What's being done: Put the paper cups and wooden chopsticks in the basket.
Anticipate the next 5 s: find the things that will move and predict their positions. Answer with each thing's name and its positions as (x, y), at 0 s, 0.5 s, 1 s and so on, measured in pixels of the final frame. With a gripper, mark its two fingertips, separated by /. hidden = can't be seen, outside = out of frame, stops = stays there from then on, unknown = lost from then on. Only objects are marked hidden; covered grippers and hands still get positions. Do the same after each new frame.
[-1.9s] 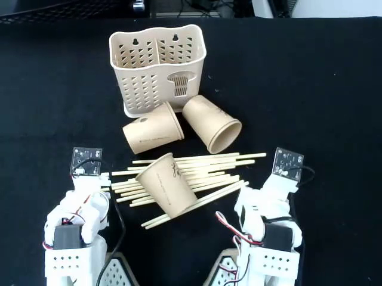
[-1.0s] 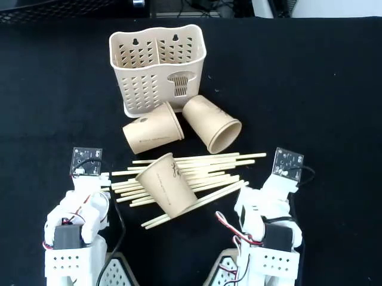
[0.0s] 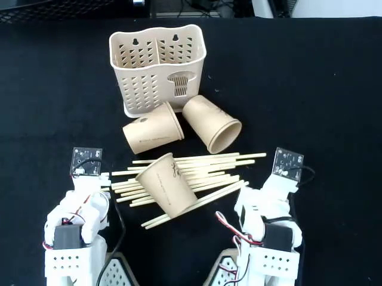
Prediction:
brown paper cup: (212, 124) (212, 124) (212, 124) (212, 124) (212, 124) (212, 124) (212, 124) (209, 123) (209, 121) (223, 119) (242, 118)
right gripper: (252, 198)/(258, 199) (252, 198)/(258, 199) (247, 175)/(252, 175) (241, 151)/(247, 151) (244, 122)/(259, 117) (236, 119)/(263, 112) (221, 126)/(246, 125) (217, 129)/(239, 129) (219, 128)/(230, 128) (232, 124)/(237, 125) (247, 123)/(251, 124)

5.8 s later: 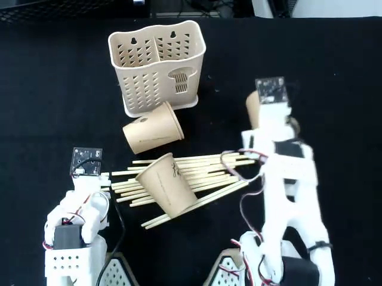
brown paper cup: (272, 116) (287, 122) (288, 126) (288, 114) (307, 124) (305, 157) (300, 147) (288, 139) (273, 131) (280, 127) (293, 124)
right gripper: (269, 123)/(274, 122) (287, 131)/(292, 128) (288, 134)/(293, 131) (286, 123)/(291, 120) (304, 133)/(309, 130) (304, 167)/(309, 164) (299, 157)/(304, 154) (290, 147)/(294, 144) (279, 136)/(283, 133) (284, 131)/(291, 127) (293, 128)/(304, 122)

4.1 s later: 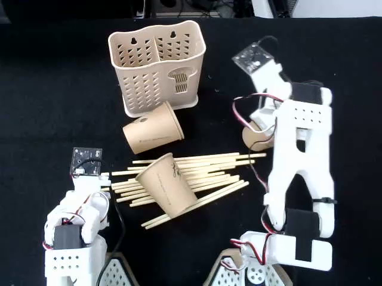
brown paper cup: (270, 129) (283, 126) (296, 123) (304, 121) stops
brown paper cup: (154, 128) (154, 128) (154, 128) (154, 128) (154, 128) (154, 128) (154, 128) (153, 127) (156, 132) (158, 138) (160, 144)
brown paper cup: (167, 185) (167, 185) (167, 185) (167, 185) (167, 185) (167, 185) (167, 185) (167, 185) (167, 188) (166, 192) (166, 196)
right gripper: (277, 133)/(281, 130) (286, 130)/(294, 126) (295, 128)/(307, 121) (302, 116)/(318, 108) (273, 107)/(292, 99) (211, 120)/(228, 110) (173, 132)/(187, 122) (169, 130)/(181, 120) (169, 132)/(179, 124) (169, 134)/(177, 128) (168, 136)/(174, 132)

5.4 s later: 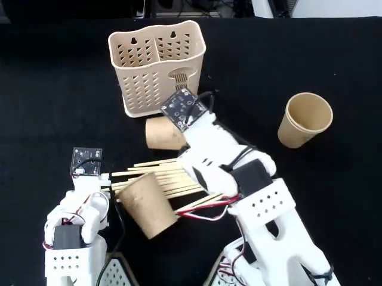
brown paper cup: (174, 133) (174, 117) (174, 117) (174, 117) (174, 117) (178, 118) (187, 121) (246, 96) (316, 82) (325, 88) (316, 99)
right gripper: (183, 134)/(191, 127) (196, 131)/(215, 121) (195, 123)/(217, 113) (192, 123)/(213, 114) (189, 123)/(209, 115) (189, 124)/(205, 117) (194, 125)/(200, 122) (253, 104)/(258, 101) (318, 91)/(323, 88) (331, 98)/(335, 95) (321, 105)/(325, 102)

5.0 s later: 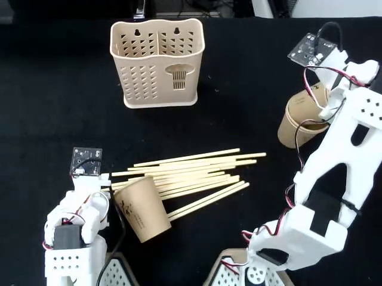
beige plastic basket: (158, 63) (158, 63) (158, 63) (158, 63) (158, 62) (158, 62) (152, 64) (151, 69) (155, 76) (159, 86) (161, 92)
brown paper cup: (316, 99) (312, 105) (308, 111) (309, 112) stops
right gripper: (321, 105)/(325, 102) (317, 107)/(328, 103) (314, 109)/(331, 104) (286, 83)/(307, 77) (250, 55)/(272, 49) (201, 49)/(222, 43) (189, 51)/(210, 46) (189, 55)/(205, 51) (195, 59)/(203, 57) (201, 67)/(206, 65) (204, 73)/(209, 71)

